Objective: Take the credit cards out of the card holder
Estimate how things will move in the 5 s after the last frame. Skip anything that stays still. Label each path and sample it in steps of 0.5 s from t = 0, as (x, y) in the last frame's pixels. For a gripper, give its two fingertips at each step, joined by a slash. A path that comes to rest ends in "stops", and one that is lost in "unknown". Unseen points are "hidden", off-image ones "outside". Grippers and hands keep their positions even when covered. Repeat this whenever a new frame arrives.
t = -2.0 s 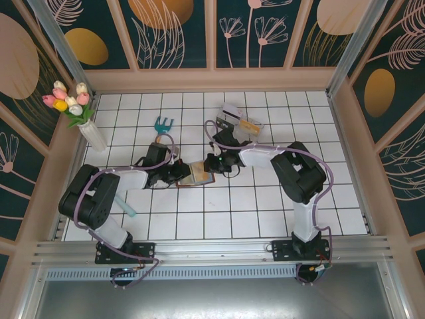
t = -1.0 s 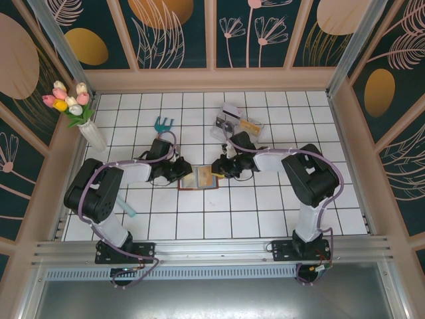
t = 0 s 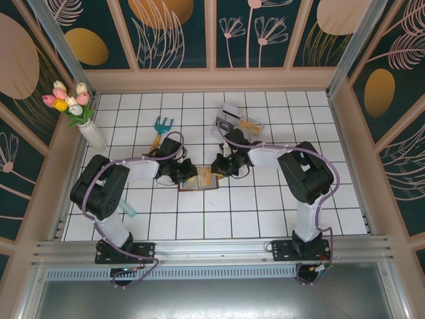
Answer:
gold credit card: (205, 176) (205, 176) (204, 176) (203, 176) (203, 176) (203, 176) (202, 175) (198, 175) (193, 175) stops
robot's left gripper: (196, 174)/(198, 174) (196, 175)/(198, 174) (194, 174)/(196, 173) (195, 175)/(197, 173) (196, 174)/(198, 173) (198, 174)/(199, 173) (198, 172)/(198, 171) (192, 172)/(192, 172) (187, 171)/(187, 171) stops
robot's right gripper: (210, 172)/(212, 172) (210, 172)/(211, 172) (209, 172)/(211, 172) (209, 172)/(210, 172) (208, 172)/(210, 172) (208, 172)/(210, 172) (209, 171)/(211, 172) (209, 172)/(211, 172) (209, 170)/(211, 170) (197, 165)/(199, 165) (198, 172)/(200, 172)

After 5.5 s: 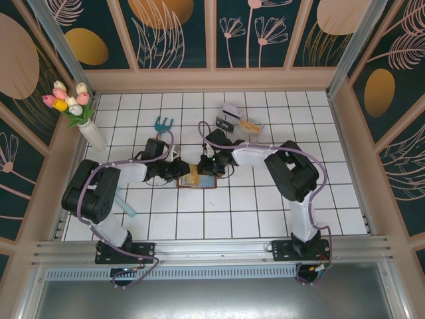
gold credit card: (193, 175) (184, 154) (190, 126) (204, 121) (219, 121) (237, 123) (249, 125) stops
robot's left gripper: (191, 171)/(192, 170) (180, 152)/(180, 152) (188, 120)/(188, 120) (192, 115)/(192, 114) (182, 125)/(191, 114) (172, 136)/(187, 125) (173, 140)/(189, 130) (173, 144)/(189, 133) (174, 146)/(189, 136) (174, 147)/(190, 137) (189, 154)/(204, 149)
robot's right gripper: (198, 173)/(199, 173) (197, 155)/(201, 156) (201, 124)/(206, 127) (201, 119)/(202, 121) (209, 120)/(210, 120) (242, 123)/(242, 123) (255, 124)/(256, 124) (254, 123)/(254, 122) (252, 125)/(253, 124) (250, 121)/(253, 117) (247, 118)/(256, 114)

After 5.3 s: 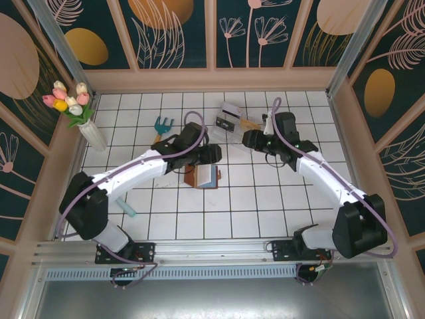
robot's left gripper: (204, 154)/(218, 152) (201, 167)/(217, 168) (195, 173)/(212, 175) (189, 167)/(199, 168) (179, 175)/(184, 175) (185, 176)/(187, 176) (186, 176)/(187, 176) (188, 176)/(189, 176) (194, 174)/(195, 174) stops
robot's right gripper: (243, 137)/(252, 138) (236, 147)/(246, 152) (241, 144)/(252, 150) (241, 145)/(252, 150) (220, 151)/(228, 154) (202, 165)/(203, 165) (210, 166)/(215, 167) (208, 169)/(212, 170) (202, 163)/(206, 164) (214, 164)/(219, 166) (218, 166)/(224, 167)

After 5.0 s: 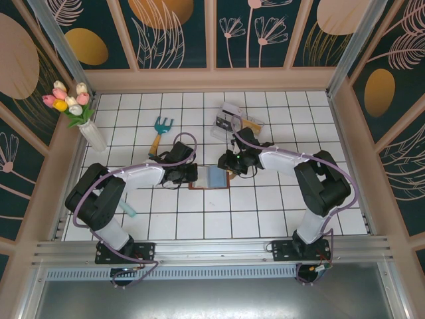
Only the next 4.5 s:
robot's left gripper: (195, 175)/(196, 175) (195, 175)/(195, 175) (195, 175)/(195, 175) (195, 175)/(196, 175) (198, 175)/(199, 174) (191, 172)/(196, 171) (189, 166)/(193, 164) (197, 174)/(197, 173) stops
robot's right gripper: (218, 166)/(224, 167) (217, 168)/(222, 170) (217, 169)/(223, 171) (214, 169)/(217, 170) (203, 163)/(207, 165) (202, 167)/(207, 171) (199, 171)/(204, 174) (203, 173)/(204, 173) (214, 162)/(218, 164) (223, 163)/(228, 165)

